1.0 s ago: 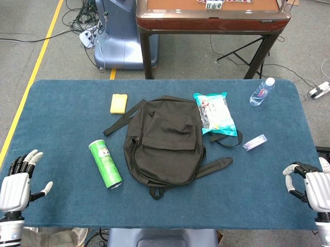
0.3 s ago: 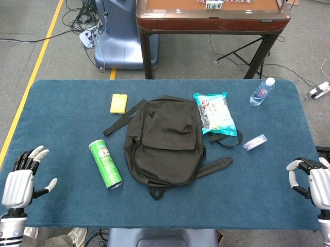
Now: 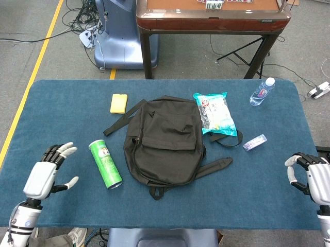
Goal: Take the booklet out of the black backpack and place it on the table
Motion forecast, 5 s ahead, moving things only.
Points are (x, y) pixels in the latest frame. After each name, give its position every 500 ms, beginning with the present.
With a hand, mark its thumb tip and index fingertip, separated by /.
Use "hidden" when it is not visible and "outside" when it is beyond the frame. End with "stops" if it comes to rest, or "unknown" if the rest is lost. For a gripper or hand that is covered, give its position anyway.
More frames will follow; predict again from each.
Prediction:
left robot hand: (77, 178)/(76, 149) (127, 184)/(141, 157) (148, 184)/(163, 164) (157, 186)/(170, 167) (160, 179)/(169, 162) (159, 160)/(164, 155) (160, 144)/(164, 135) (160, 134)/(164, 125) (161, 134)/(165, 126) (159, 132)/(163, 124) (158, 124)/(160, 117)
right robot hand: (290, 167)/(286, 165) (287, 167)/(284, 165) (290, 168)/(286, 166) (295, 169)/(291, 166) (299, 169)/(294, 167) (289, 169)/(285, 167) (258, 173)/(254, 171) (206, 175)/(203, 173) (181, 168)/(180, 164) (178, 164)/(178, 153) (179, 167)/(178, 155)

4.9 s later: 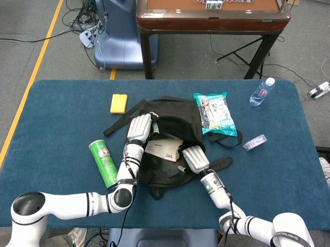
white booklet with orange spine: (166, 143) (166, 143) (166, 143) (165, 142) (164, 141) (163, 141) (162, 145) (183, 142) (222, 123) (225, 126) (202, 138)
left robot hand: (156, 125)/(158, 117) (166, 121)/(168, 113) (167, 120)/(169, 113) (164, 120)/(166, 112) (163, 119)/(166, 111) (159, 119)/(161, 111) (156, 120)/(158, 112) (149, 125)/(150, 116) (148, 145)/(149, 127) (146, 145)/(142, 126) (137, 140)/(130, 122)
right robot hand: (179, 167)/(178, 156) (178, 164)/(178, 153) (176, 161)/(176, 150) (172, 160)/(171, 150) (170, 157)/(170, 150) (171, 155)/(171, 149) (171, 157)/(171, 151) (196, 150)/(195, 143) (236, 131)/(235, 125) (236, 127)/(236, 121) (205, 145)/(205, 136)

